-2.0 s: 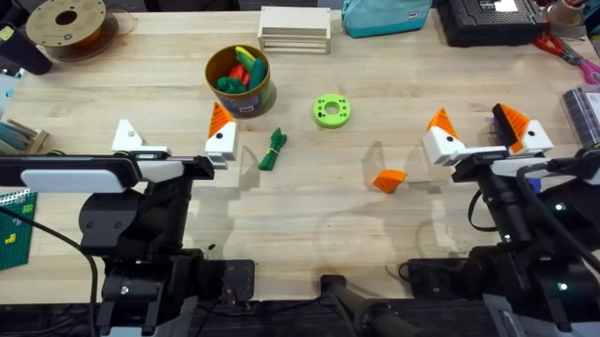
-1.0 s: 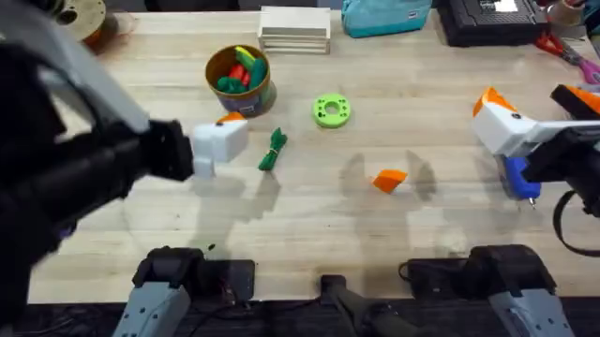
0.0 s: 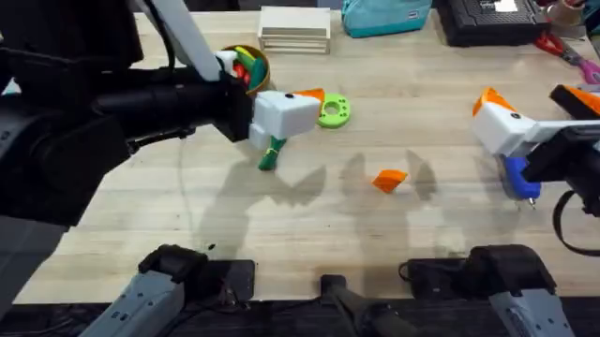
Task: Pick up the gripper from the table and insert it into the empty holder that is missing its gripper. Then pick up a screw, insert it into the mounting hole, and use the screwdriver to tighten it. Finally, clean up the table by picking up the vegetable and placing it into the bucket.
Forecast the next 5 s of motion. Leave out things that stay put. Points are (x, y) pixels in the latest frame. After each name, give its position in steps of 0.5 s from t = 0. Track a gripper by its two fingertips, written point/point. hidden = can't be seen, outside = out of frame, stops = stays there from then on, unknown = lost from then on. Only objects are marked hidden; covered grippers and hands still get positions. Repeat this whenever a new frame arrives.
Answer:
left gripper: (236, 53)/(323, 89) (253, 16)/(342, 78) (251, 105)/(329, 169) (253, 125)/(324, 180) stops
right gripper: (489, 88)/(555, 89) (489, 88)/(555, 89) (489, 88)/(555, 89) (489, 88)/(555, 89) (489, 88)/(555, 89) (485, 91)/(549, 91) (454, 115)/(509, 108) (387, 185)/(425, 151) (379, 201)/(405, 166) (378, 185)/(390, 171) (385, 180)/(395, 168)

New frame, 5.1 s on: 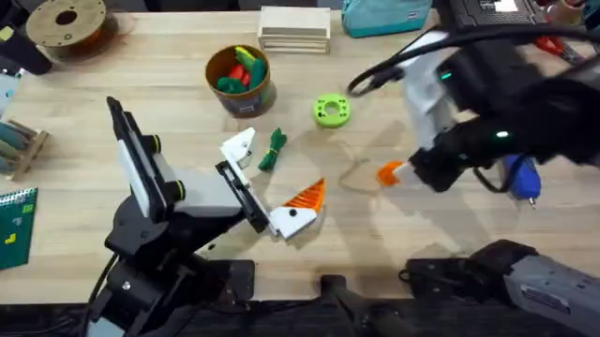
orange gripper fingertip: (391, 173) (335, 128) (309, 133) (284, 138) (271, 140) (263, 141) (254, 141) (250, 139) (247, 139) (255, 142) (256, 142)
left gripper: (253, 128)/(324, 178) (253, 128)/(324, 178) (253, 128)/(324, 178) (253, 128)/(324, 178) (250, 127)/(322, 175) (247, 126)/(320, 171) (244, 124)/(317, 167) (240, 124)/(315, 163) (237, 123)/(312, 158) (244, 125)/(317, 166) (246, 125)/(319, 168)
right gripper: (386, 179)/(396, 168) (330, 129)/(332, 124) (309, 130)/(312, 133) (288, 132)/(292, 141) (276, 131)/(281, 143) (265, 131)/(272, 143) (255, 130)/(262, 143) (250, 128)/(259, 142) (247, 128)/(255, 142) (251, 129)/(259, 143) (252, 129)/(261, 143)

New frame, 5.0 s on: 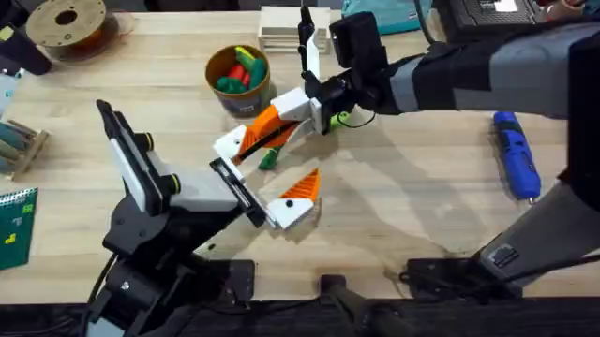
orange gripper fingertip: (256, 142) (262, 145) (271, 150) stops
left gripper: (246, 125)/(319, 168) (253, 128)/(323, 177) (296, 143)/(329, 189) stops
right gripper: (252, 129)/(261, 143) (248, 130)/(268, 144) (243, 127)/(278, 141) (266, 112)/(295, 125) (290, 98)/(311, 109) (304, 100)/(321, 105) (312, 114)/(325, 110) (315, 117)/(325, 111) (319, 116)/(323, 112) (318, 116)/(322, 112) (321, 93)/(325, 90)

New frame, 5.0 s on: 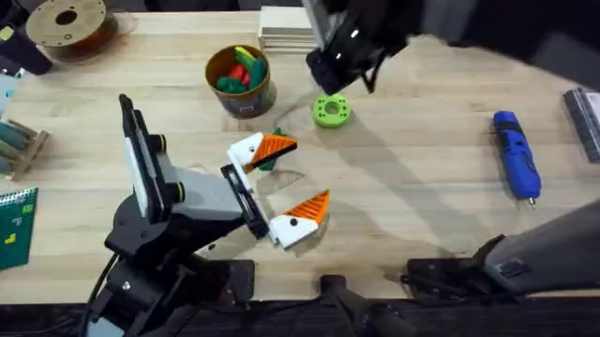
small black screw: hidden (286, 108) (252, 148) (252, 148) (251, 150) hidden hidden (252, 150) (252, 150) (252, 150) hidden
right gripper: (321, 93)/(325, 90) (283, 101)/(288, 104) (250, 142)/(255, 145) (250, 143)/(255, 146) (249, 145)/(254, 148) (249, 147)/(254, 150) (249, 146)/(254, 149) (250, 145)/(255, 148) (250, 146)/(255, 148) (250, 146)/(255, 149) (246, 150)/(256, 148)

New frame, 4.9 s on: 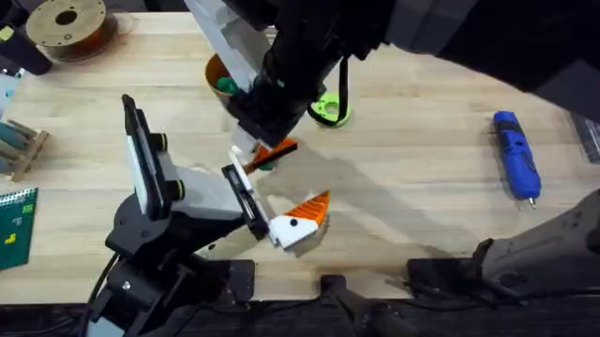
orange gripper fingertip: (271, 151) (271, 151) (271, 151) (271, 151) (283, 167) (286, 171) stops
small black screw: hidden (253, 149) (253, 149) (253, 149) (263, 168) (266, 173) stops
left gripper: (297, 144)/(330, 190) (297, 143)/(329, 189) (298, 144)/(330, 191) (298, 144)/(330, 191) (309, 160)/(317, 171) (312, 165)/(314, 168) stops
right gripper: (248, 148)/(253, 151) (238, 160)/(265, 137) (265, 137)/(304, 104) (341, 173)/(368, 145) (370, 197)/(391, 163) (373, 184)/(392, 156) (424, 125)/(433, 113) (497, 124)/(516, 117) (490, 132)/(514, 125) (484, 141)/(512, 132) (484, 142)/(514, 135)

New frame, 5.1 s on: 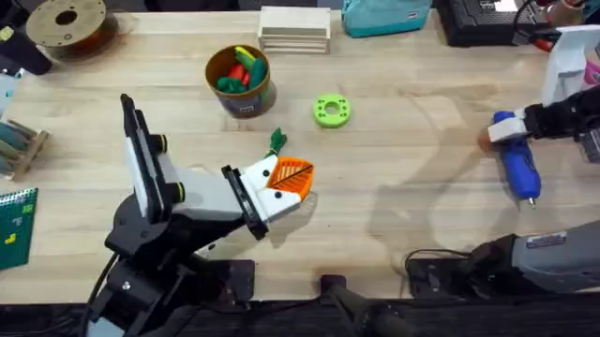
blue electric screwdriver: (517, 157) (515, 158) (491, 108) (468, 58) (349, 42) (275, 69) (265, 75) (261, 78) (259, 81) (264, 64) (270, 47)
right gripper: (484, 142)/(515, 135) (493, 139)/(514, 134) (481, 81)/(502, 76) (469, 24)/(490, 19) (342, 15)/(364, 2) (254, 60)/(280, 13) (243, 69)/(264, 23) (238, 72)/(260, 28) (236, 75)/(258, 32) (242, 50)/(265, 19) (249, 24)/(273, 5)

